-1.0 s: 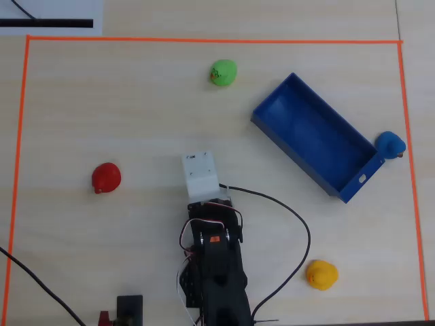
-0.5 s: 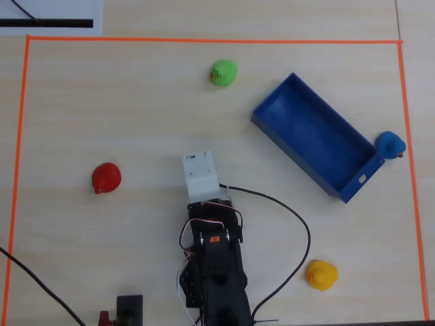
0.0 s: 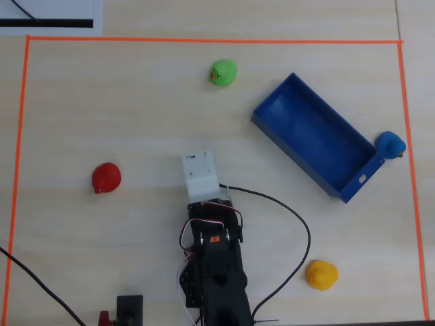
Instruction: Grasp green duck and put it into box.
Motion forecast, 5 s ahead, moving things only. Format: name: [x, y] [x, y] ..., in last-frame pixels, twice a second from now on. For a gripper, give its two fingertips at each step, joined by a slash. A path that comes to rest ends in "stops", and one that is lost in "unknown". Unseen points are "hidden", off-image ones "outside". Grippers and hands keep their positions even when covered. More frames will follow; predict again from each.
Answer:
gripper: [208, 203]/[202, 204] [208, 203]/[202, 204] [208, 203]/[202, 204] [208, 203]/[206, 204] [211, 169]/[201, 170] [224, 65]/[206, 64] [227, 61]/[208, 60] [226, 63]/[208, 62] [226, 63]/[208, 63] [229, 65]/[221, 65] [246, 54]/[242, 53]

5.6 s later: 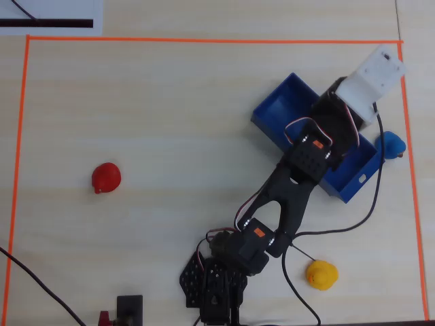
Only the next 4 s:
gripper: [356, 84]/[352, 81] [353, 129]/[351, 125] [339, 137]/[330, 128] [336, 134]/[328, 126] [247, 145]/[247, 145] [213, 188]/[213, 188] [211, 203]/[211, 203] stops

